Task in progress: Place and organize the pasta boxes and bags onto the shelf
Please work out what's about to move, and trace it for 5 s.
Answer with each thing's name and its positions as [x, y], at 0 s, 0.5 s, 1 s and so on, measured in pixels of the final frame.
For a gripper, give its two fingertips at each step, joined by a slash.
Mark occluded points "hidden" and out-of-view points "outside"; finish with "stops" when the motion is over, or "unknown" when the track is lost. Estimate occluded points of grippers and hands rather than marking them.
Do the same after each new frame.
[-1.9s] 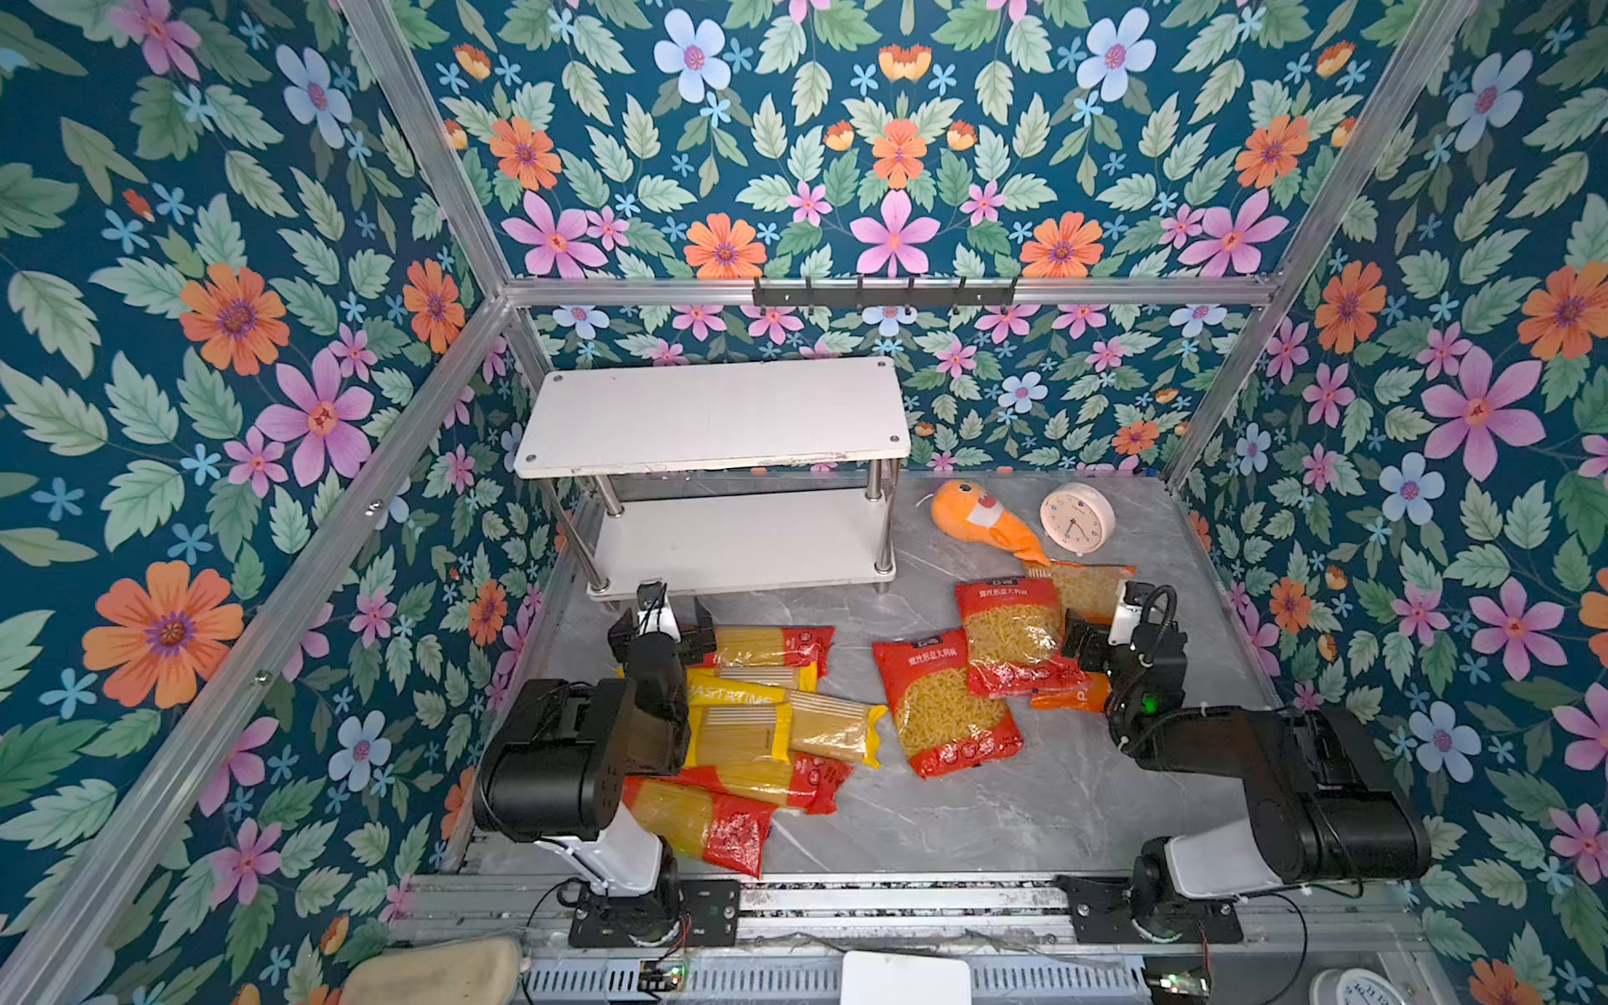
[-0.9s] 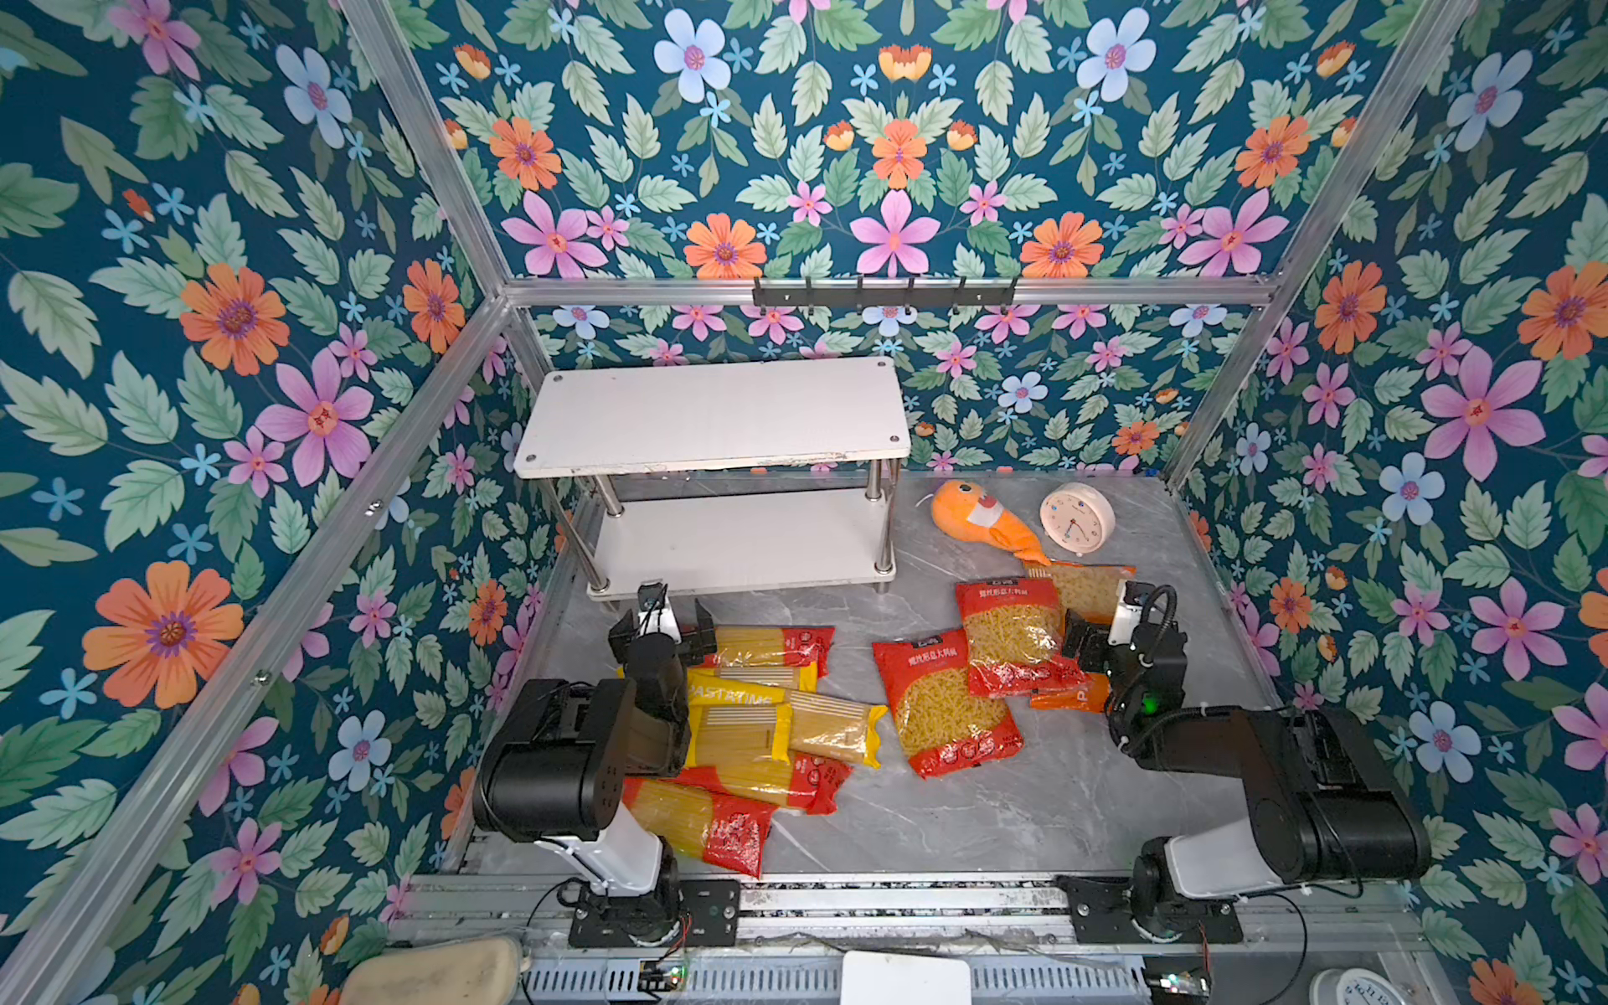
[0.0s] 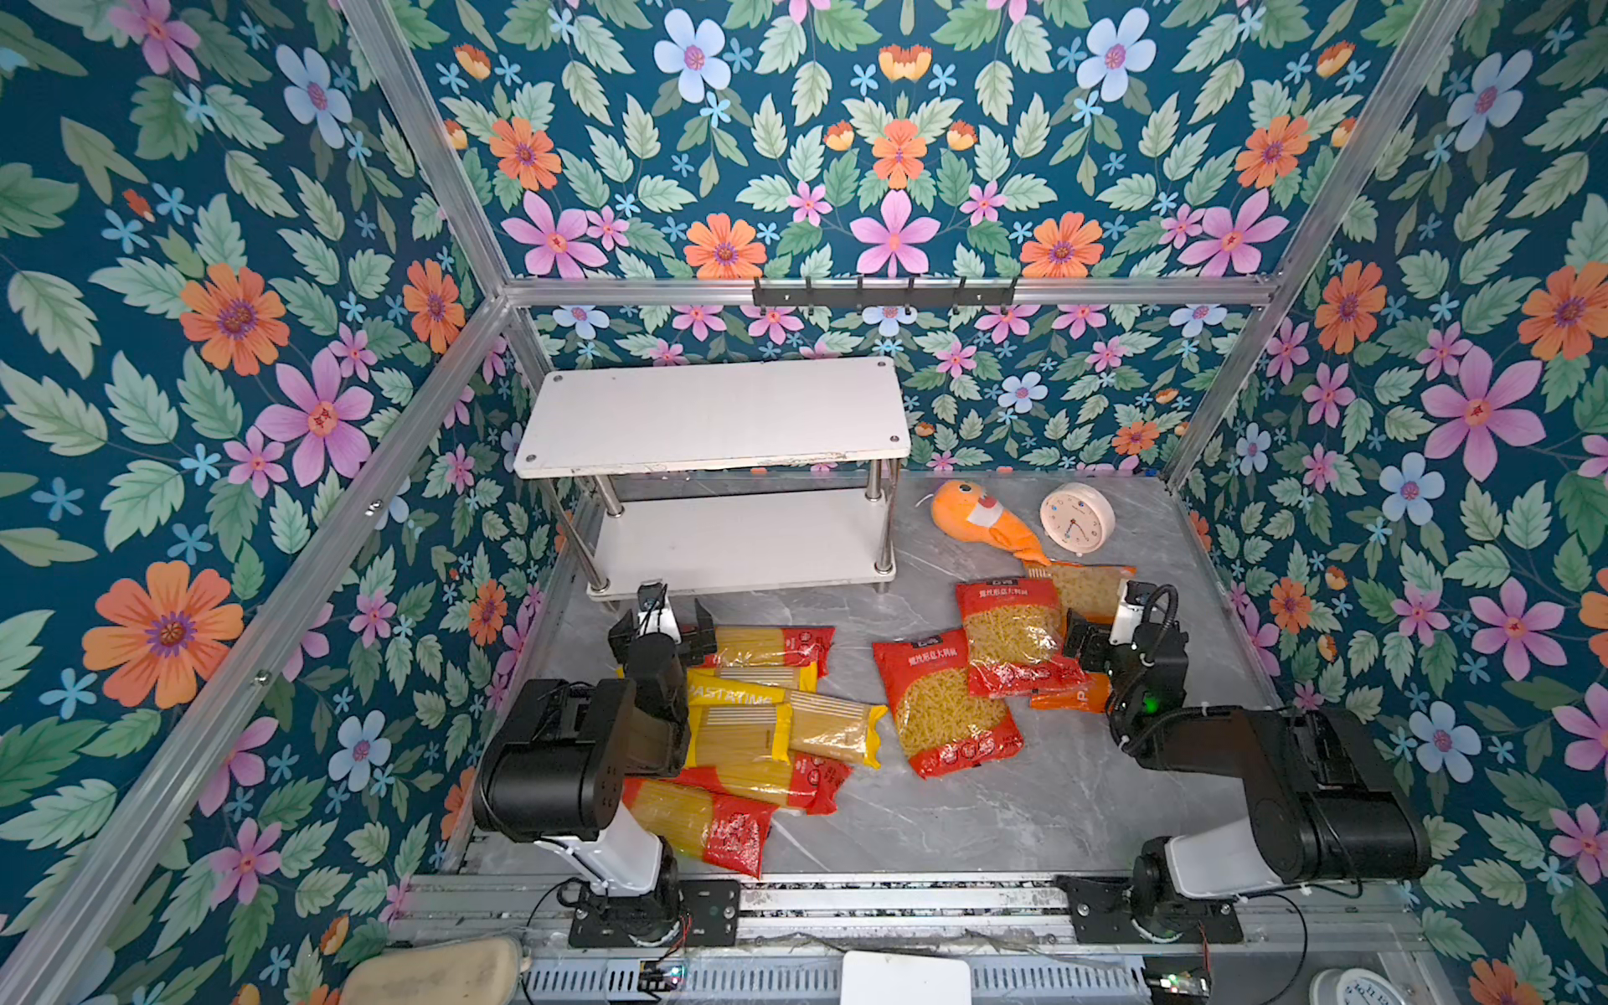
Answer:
yellow spaghetti bag: [696, 734] [696, 734] [696, 734] [696, 734] [696, 734] [692, 736] [691, 728] [732, 705] [781, 681] [784, 686] [781, 707]
robot's left gripper: [629, 612]/[691, 602] [614, 601]/[679, 583] [644, 605]/[689, 581] [744, 636]/[792, 625] [700, 659]/[743, 636] [699, 658]/[740, 635] [688, 631]/[732, 605] [667, 614]/[714, 588] [715, 628]/[755, 604] [764, 653]/[800, 631] [769, 690]/[792, 679]
robot's right gripper: [1070, 613]/[1130, 620] [1100, 558]/[1164, 580] [1026, 621]/[1066, 639] [893, 691]/[930, 688] [791, 713]/[820, 719] [760, 720]/[785, 733] [762, 713]/[769, 717] [818, 690]/[821, 692] [870, 660]/[873, 662] [876, 667]/[879, 669] [861, 716]/[872, 726]

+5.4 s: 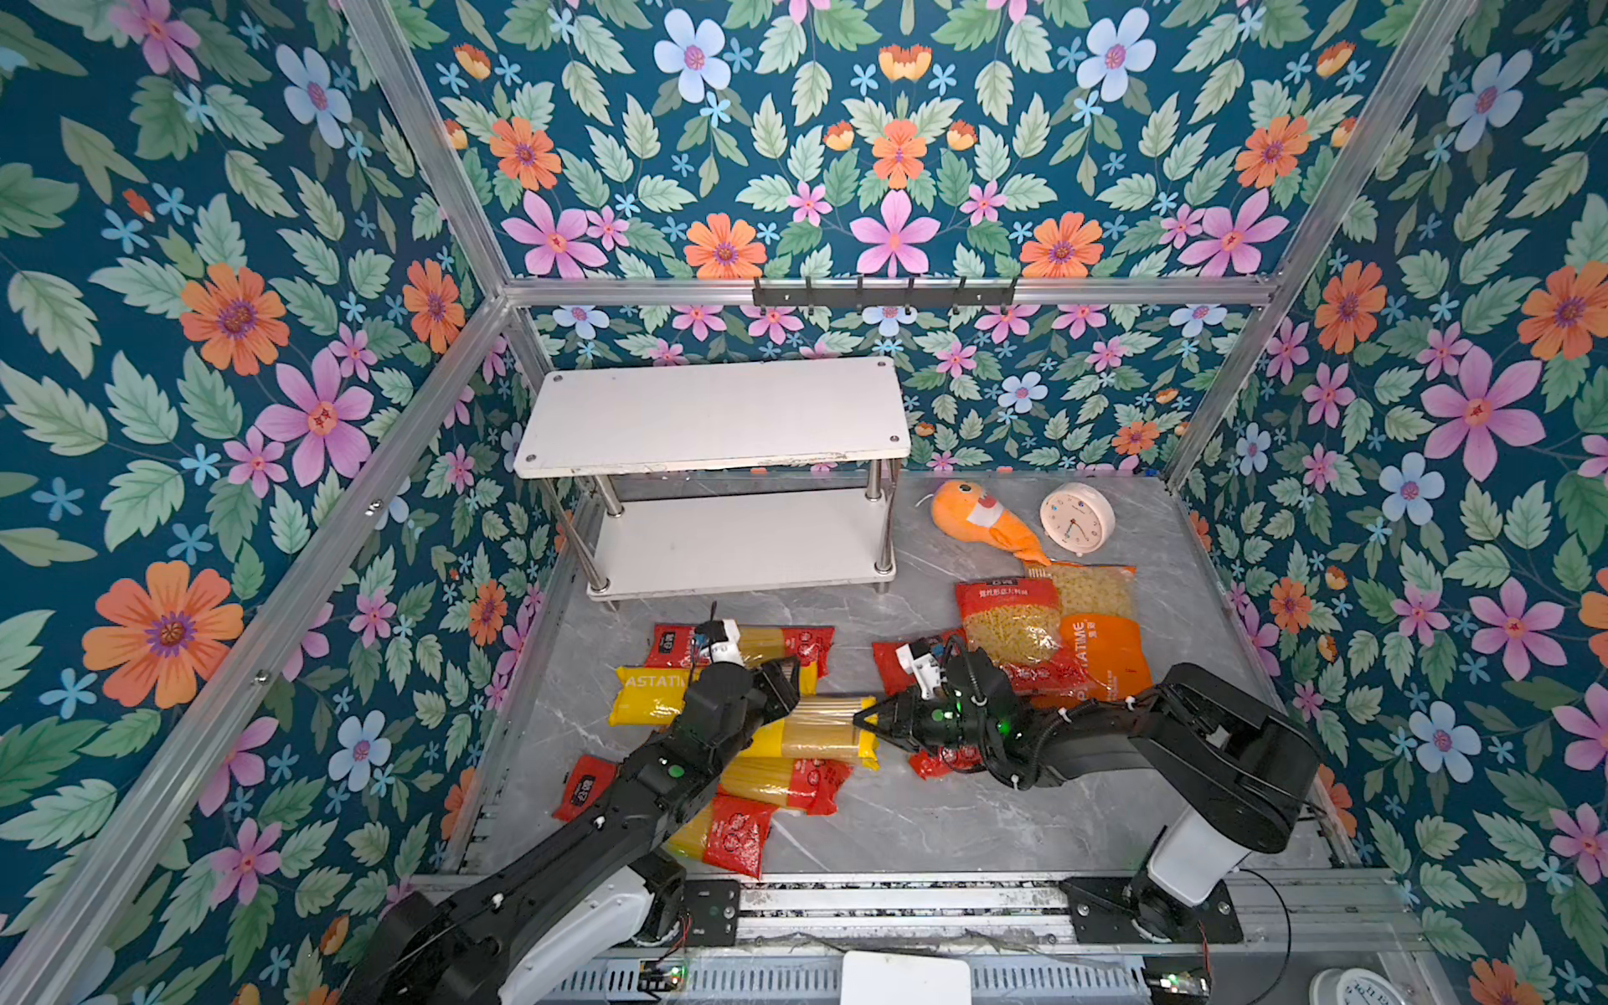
yellow spaghetti bag: [779, 726] [779, 658] [796, 570] [770, 572] [756, 555] [754, 516] [751, 477] [750, 459] [737, 448] [722, 436] [715, 430]
robot's left gripper: [771, 676]/[795, 665] [733, 607]/[778, 589] [754, 632]/[783, 608] [763, 603]/[773, 591] [766, 583]/[772, 576] [763, 557]/[764, 556] [767, 500]/[769, 497] [759, 479]/[760, 475] [749, 461]/[750, 454] [712, 498]/[712, 474] [699, 492]/[698, 476]
robot's right gripper: [857, 722]/[860, 725] [858, 658]/[861, 660] [869, 602]/[871, 604] [853, 608]/[853, 610] [840, 599]/[840, 602] [834, 584]/[833, 586] [851, 521]/[850, 538] [814, 542]/[819, 551] [795, 523]/[796, 525] [746, 497]/[749, 502] [718, 492]/[726, 505]

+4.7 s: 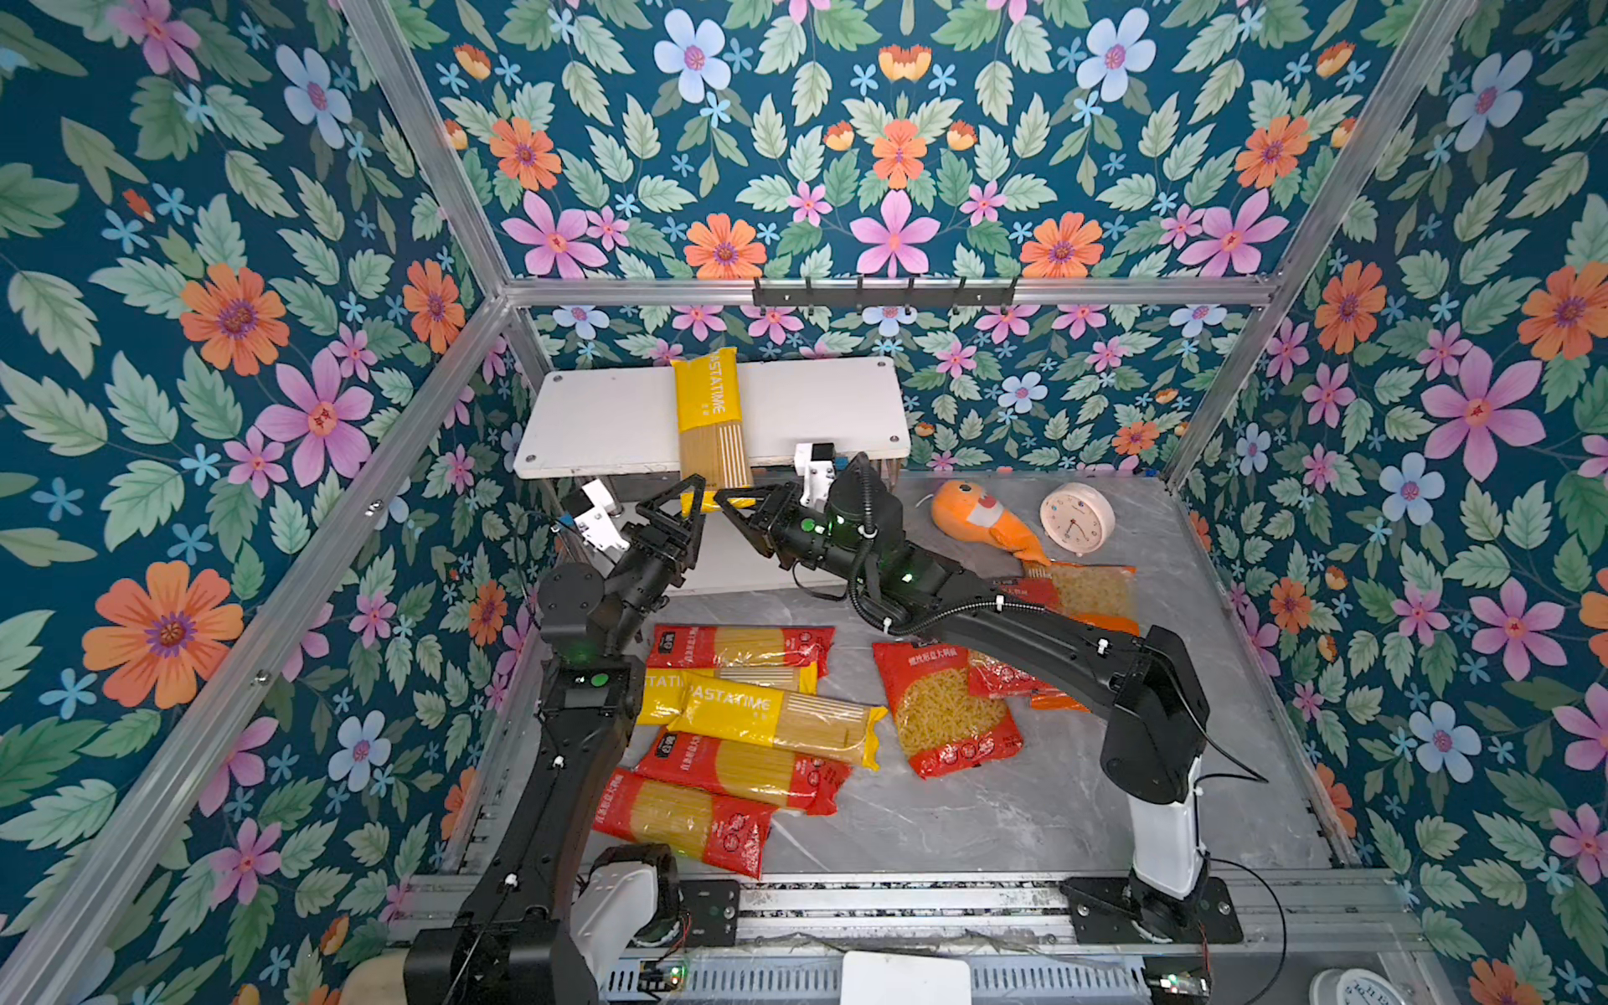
yellow spaghetti bag: [713, 430] [716, 430] [716, 431] [689, 432] [618, 432] [578, 430] [553, 433] [553, 421] stops
robot's left gripper: [701, 501]/[700, 477] [695, 482]/[694, 467] [720, 506]/[722, 480] [722, 486]/[723, 476] [637, 485]/[637, 478] [577, 480]/[576, 472] [556, 488]/[556, 480] [554, 475]/[553, 468] [558, 468]/[557, 459] [570, 520]/[582, 480] [706, 601]/[735, 579]
robot's right gripper: [720, 494]/[723, 499] [732, 496]/[742, 512] [798, 541]/[809, 562] [832, 579]/[845, 598] [828, 593]/[842, 612] [831, 609]/[844, 627] [833, 618]/[846, 635] [840, 627]/[853, 643] [836, 625]/[849, 642] [843, 630]/[858, 645] [856, 631]/[876, 643]

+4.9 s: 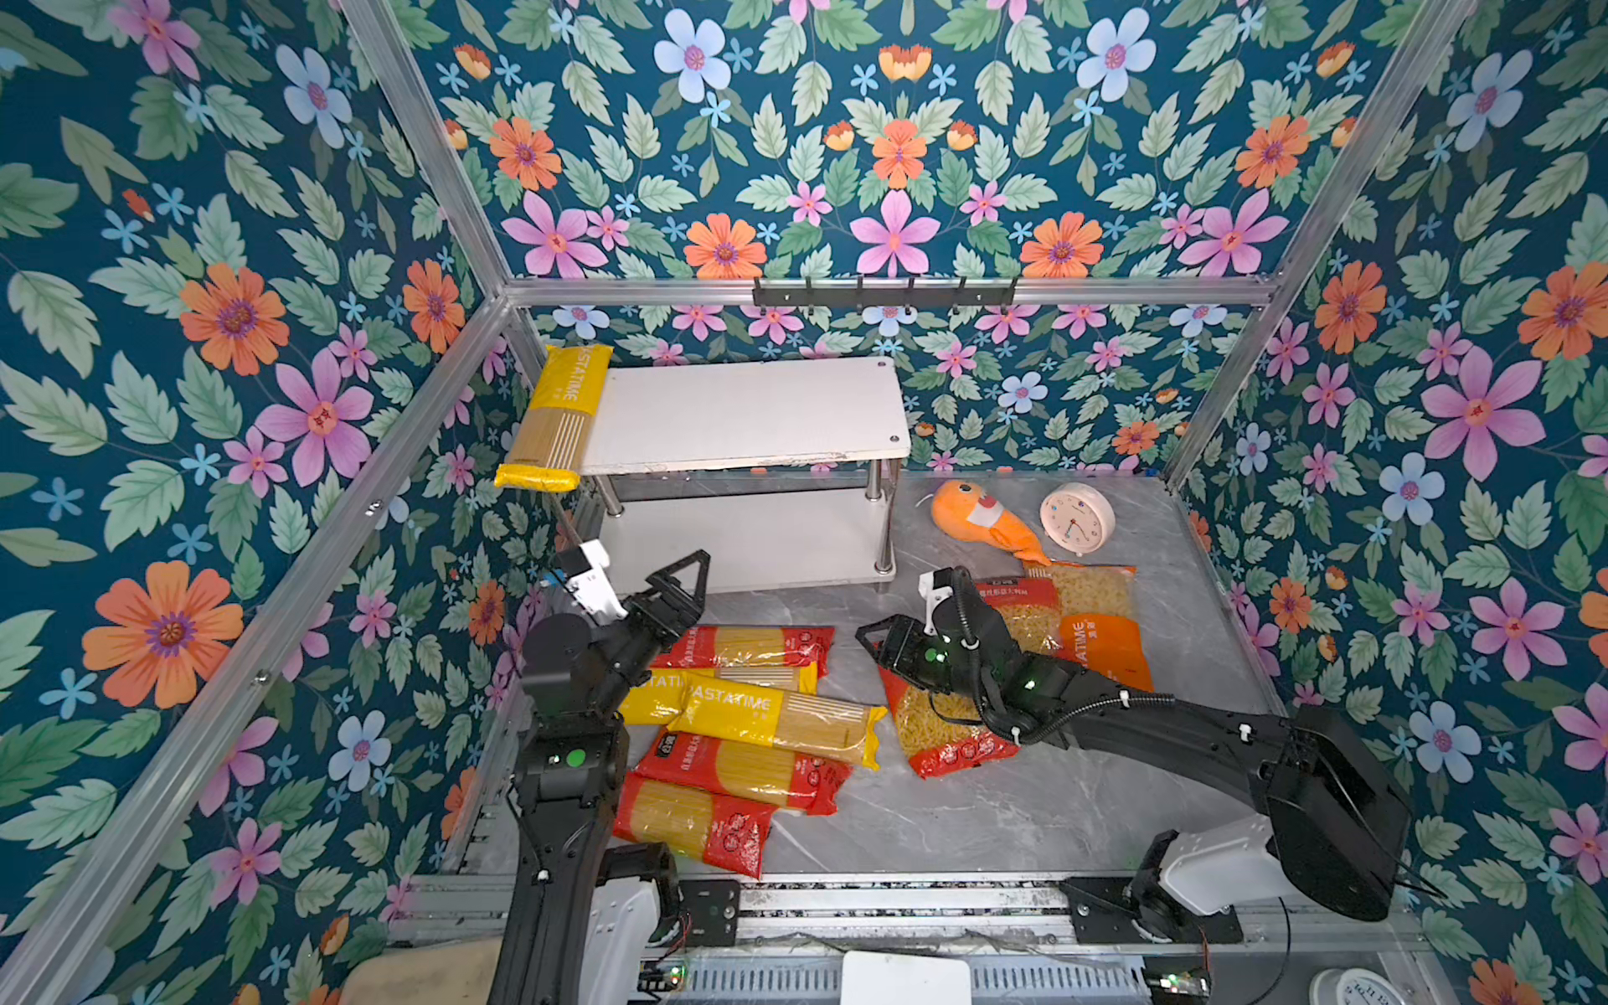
yellow spaghetti bag: [779, 719] [779, 719] [779, 719] [783, 719] [811, 700] [823, 656] [802, 627] [767, 629] [773, 599] [762, 548] [742, 468]
robot's left gripper: [675, 574]/[703, 551] [767, 672]/[802, 656] [755, 721]/[788, 702] [752, 728]/[783, 708] [726, 658]/[759, 637] [736, 645]/[757, 622] [764, 639]/[771, 624] [773, 615]/[777, 609] [780, 585]/[782, 583] [779, 535]/[785, 530] [682, 527]/[686, 509]
robot's right gripper: [859, 634]/[878, 646] [838, 678]/[866, 677] [825, 694]/[855, 684] [832, 731]/[846, 725] [854, 722]/[856, 720] [876, 695]/[877, 695] [831, 678]/[832, 678] [813, 688]/[813, 687] [805, 675]/[811, 670] [798, 632]/[799, 631] [762, 511]/[766, 512]

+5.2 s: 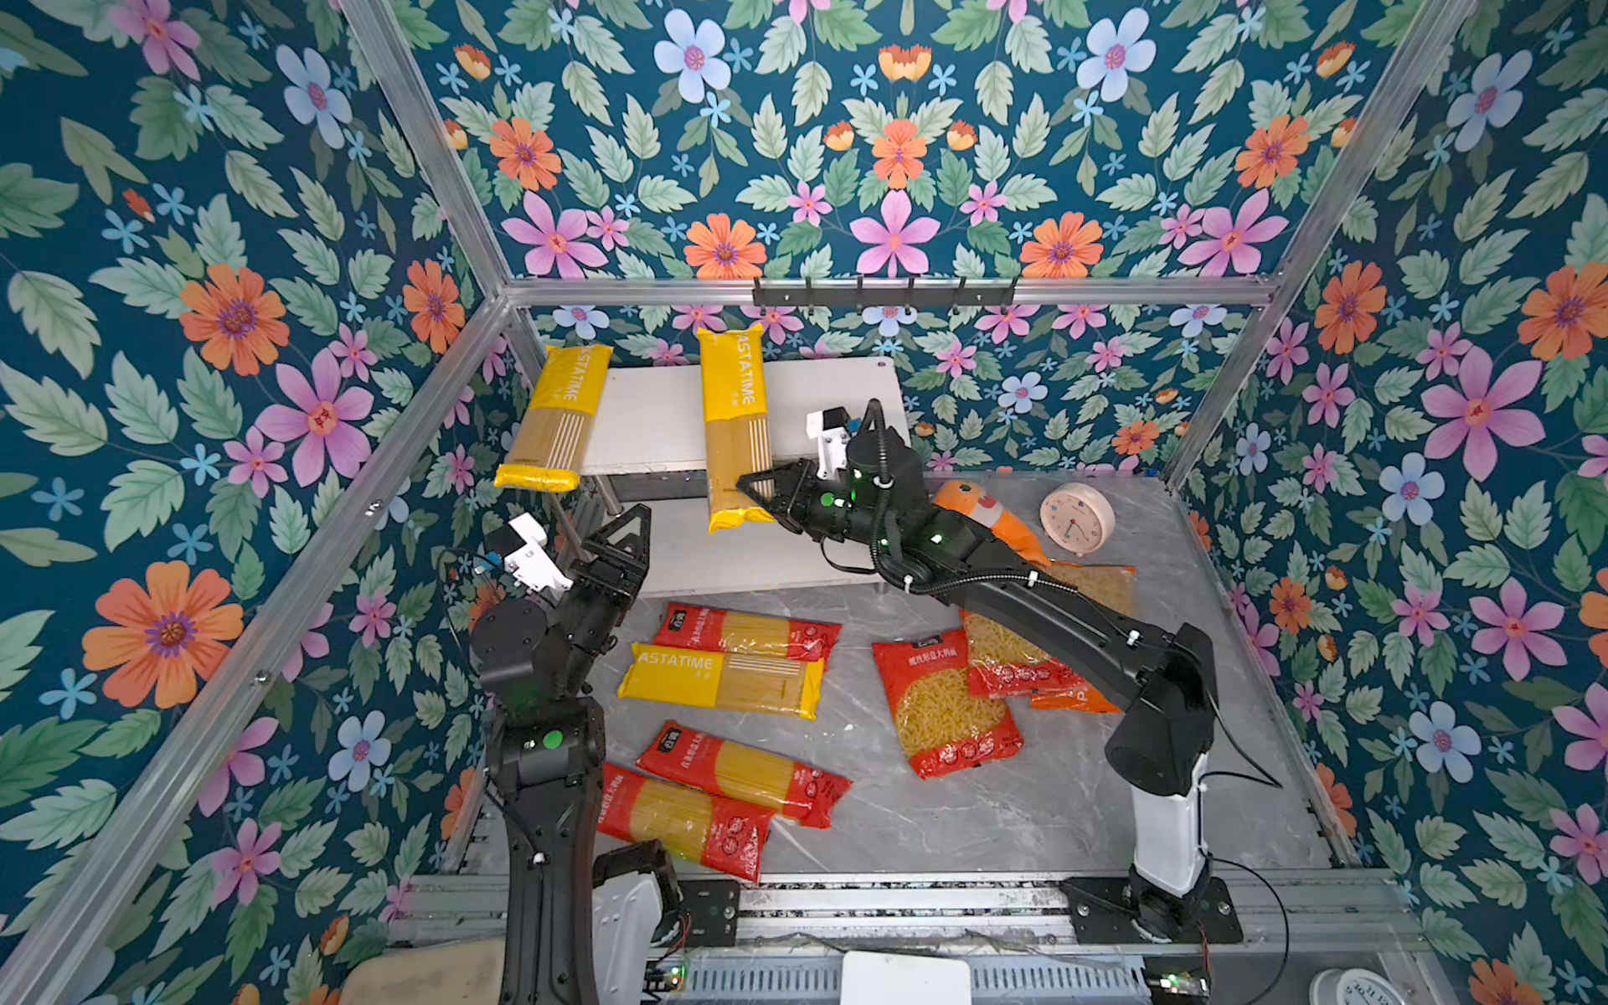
yellow spaghetti bag: [736, 427] [708, 430] [695, 435] [694, 433] [667, 430] [632, 426] stops
robot's left gripper: [638, 533]/[647, 508] [628, 553]/[636, 514] [702, 526]/[711, 495] [699, 500]/[705, 481] [680, 485]/[681, 479] [629, 477]/[630, 470] [628, 479]/[629, 472] [624, 479]/[624, 473] [631, 466]/[632, 459] [629, 493]/[635, 459] [716, 600]/[743, 583]
robot's right gripper: [743, 481]/[747, 484] [687, 455]/[703, 472] [739, 497]/[761, 516] [798, 577]/[820, 592] [798, 595]/[820, 610] [797, 608]/[819, 623] [798, 616]/[820, 630] [797, 619]/[819, 633] [796, 622]/[818, 636] [801, 628]/[822, 642] [818, 670]/[845, 676]

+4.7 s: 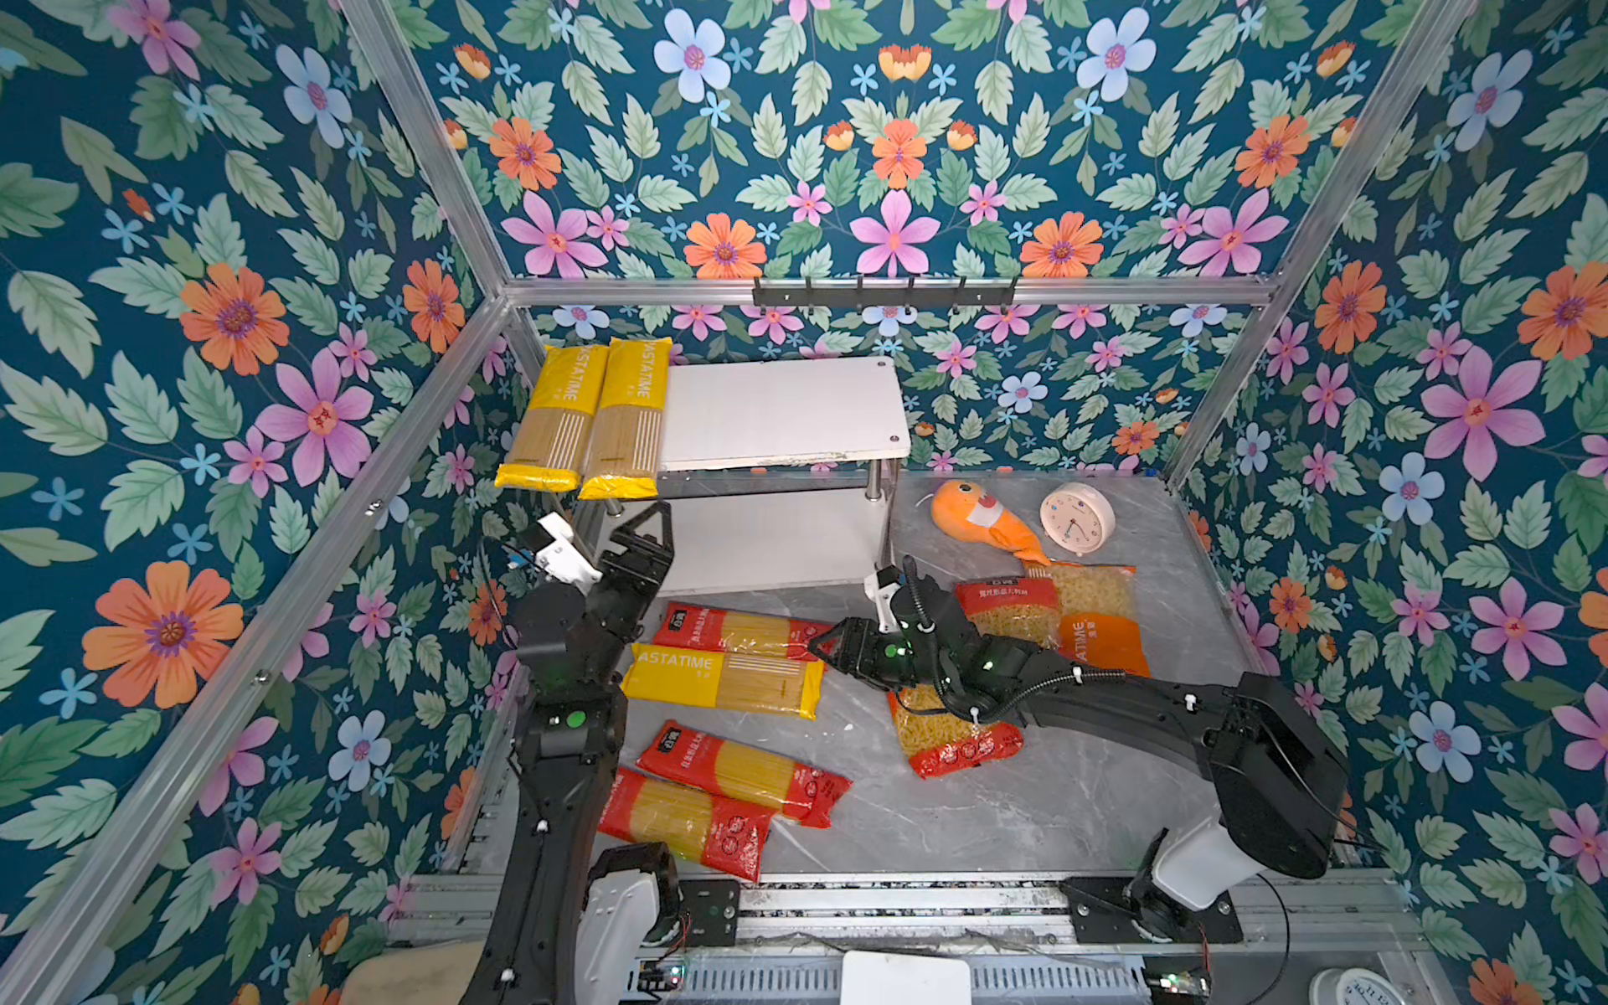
yellow spaghetti bag: [721, 681] [721, 681] [721, 681] [721, 681] [721, 681] [721, 683] [799, 687] [813, 700] [812, 705] stops
robot's left gripper: [651, 532]/[664, 501] [735, 636]/[765, 620] [730, 690]/[767, 671] [724, 700]/[763, 680] [733, 707]/[763, 682] [718, 679]/[744, 653] [720, 667]/[746, 642] [735, 699]/[758, 673] [742, 703]/[766, 683] [752, 727]/[771, 711] [760, 720]/[779, 704]
robot's right gripper: [809, 645]/[833, 657] [809, 697]/[838, 699] [792, 729]/[825, 727] [811, 733]/[843, 730] [799, 679]/[824, 689] [796, 684]/[798, 685] [882, 671]/[882, 672] [905, 683]/[918, 691] [859, 693]/[886, 685] [830, 689]/[856, 679] [847, 722]/[854, 719]

